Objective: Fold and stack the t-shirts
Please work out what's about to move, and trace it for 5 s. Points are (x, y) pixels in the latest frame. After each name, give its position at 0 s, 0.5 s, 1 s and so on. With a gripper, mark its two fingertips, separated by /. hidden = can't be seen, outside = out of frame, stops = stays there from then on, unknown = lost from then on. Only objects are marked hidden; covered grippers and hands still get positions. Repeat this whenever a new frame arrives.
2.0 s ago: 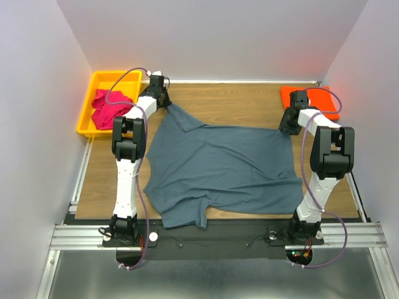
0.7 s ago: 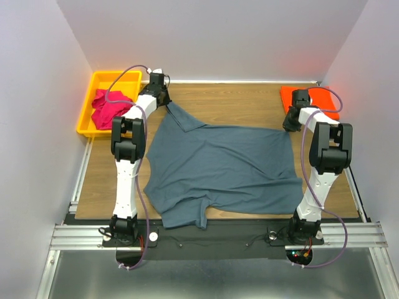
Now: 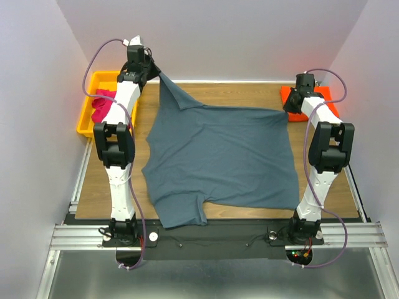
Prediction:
blue-gray t-shirt: (216, 157) (216, 156) (216, 159) (217, 164) (218, 169) stops
left gripper: (158, 75)/(161, 72) (155, 82)/(158, 78) (153, 94)/(156, 91) (155, 119)/(157, 116) (156, 138)/(159, 135) (155, 135)/(161, 130) (155, 131)/(162, 126) (155, 130)/(163, 125) (154, 131)/(160, 127) (152, 127)/(162, 122) (179, 141)/(188, 139)
right gripper: (284, 110)/(287, 113) (285, 101)/(289, 104) (284, 110)/(287, 113) (284, 120)/(288, 123) (284, 128)/(288, 132) (282, 128)/(289, 132) (281, 128)/(290, 133) (279, 132)/(290, 137) (281, 141)/(291, 146) (285, 138)/(295, 144) (265, 142)/(276, 147)

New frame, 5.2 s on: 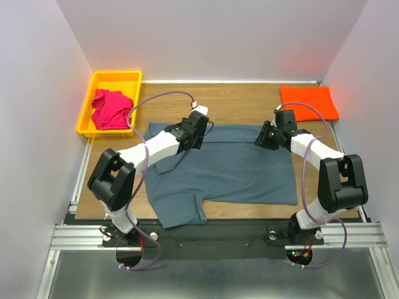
left gripper: (192, 148)/(200, 148) (186, 158)/(193, 160) (186, 159)/(192, 161) (182, 149)/(188, 151) (178, 139)/(184, 140) (175, 132)/(180, 132) (174, 138)/(182, 136) (174, 142)/(184, 139) stops
right gripper: (254, 145)/(267, 149) (247, 150)/(260, 154) (247, 150)/(260, 154) (247, 152)/(260, 156) (247, 155)/(260, 158) stops

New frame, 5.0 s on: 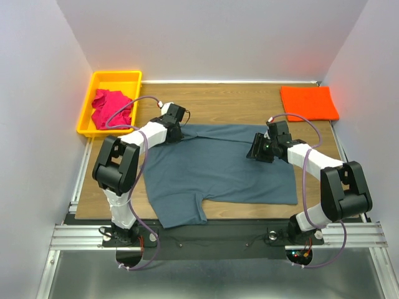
left gripper: (176, 142)/(181, 140) (181, 150)/(190, 147) (187, 158)/(198, 154) (185, 155)/(198, 150) (163, 126)/(176, 120) (159, 125)/(169, 119) (154, 123)/(162, 118) (155, 140)/(164, 134) (156, 159)/(166, 153) stops
right gripper: (247, 158)/(260, 161) (247, 157)/(260, 160) (246, 157)/(260, 160) (252, 151)/(264, 154) (272, 131)/(284, 136) (275, 131)/(286, 136) (279, 131)/(288, 135) (248, 135)/(260, 139) (214, 147)/(226, 149) (202, 151)/(212, 154) (199, 154)/(209, 156)

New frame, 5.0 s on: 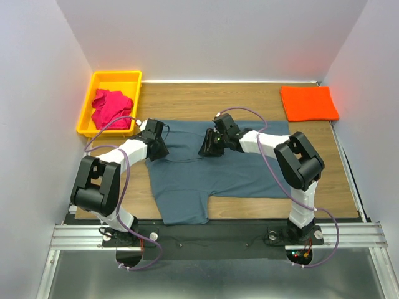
blue-gray t-shirt: (218, 164) (218, 164) (218, 165) (218, 165) (218, 165) (218, 165) (218, 165) (218, 165) (217, 165) (214, 161) (212, 154)
left gripper: (159, 159)/(168, 154) (160, 156)/(166, 151) (161, 160)/(167, 155) (161, 164)/(167, 159) (161, 165)/(168, 160) (162, 147)/(174, 141) (165, 129)/(176, 124) (162, 129)/(171, 123) (161, 128)/(170, 122) (161, 124)/(169, 118) (162, 116)/(170, 110)
right gripper: (199, 154)/(209, 156) (200, 156)/(208, 158) (202, 157)/(209, 158) (203, 158)/(210, 159) (207, 156)/(214, 157) (238, 141)/(249, 144) (276, 132)/(286, 136) (282, 136)/(290, 140) (280, 131)/(288, 135) (274, 120)/(283, 124) (271, 113)/(281, 117)

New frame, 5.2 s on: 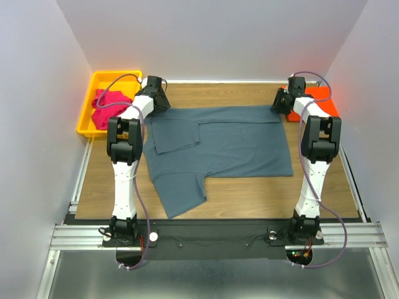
blue-gray t-shirt: (211, 150) (211, 150) (211, 150) (211, 150) (211, 150) (211, 150) (211, 150) (211, 150) (210, 148) (209, 143) (209, 140)
left gripper: (162, 112)/(170, 107) (156, 136)/(167, 129) (151, 160)/(162, 154) (149, 175)/(159, 169) (151, 178)/(158, 172) (151, 177)/(158, 171) (151, 177)/(157, 171) (149, 174)/(154, 168) (149, 168)/(154, 163) (149, 160)/(154, 155) (149, 153)/(154, 148)
right gripper: (271, 110)/(280, 114) (276, 130)/(288, 136) (280, 152)/(293, 159) (281, 163)/(294, 171) (281, 166)/(293, 174) (284, 170)/(293, 176) (287, 173)/(292, 177) (288, 168)/(292, 173) (290, 160)/(294, 163) (289, 149)/(293, 153) (288, 144)/(292, 147)

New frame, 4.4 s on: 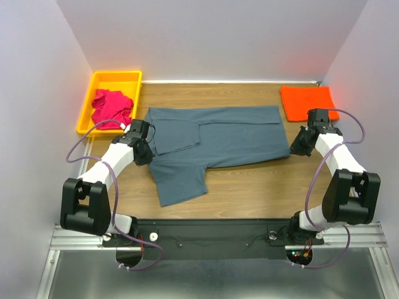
left gripper: (149, 163)/(154, 157) (148, 154)/(153, 149) (149, 151)/(154, 146) (149, 152)/(154, 146) (148, 150)/(155, 145) (147, 150)/(158, 144) (156, 183)/(167, 178) (159, 189)/(171, 184) (162, 190)/(171, 185) stops
right gripper: (290, 151)/(294, 154) (288, 145)/(292, 148) (287, 141)/(292, 145) (285, 141)/(290, 143) (283, 141)/(289, 144) (271, 138)/(283, 145) (222, 158)/(233, 161) (203, 173)/(213, 174) (202, 175)/(211, 175) stops

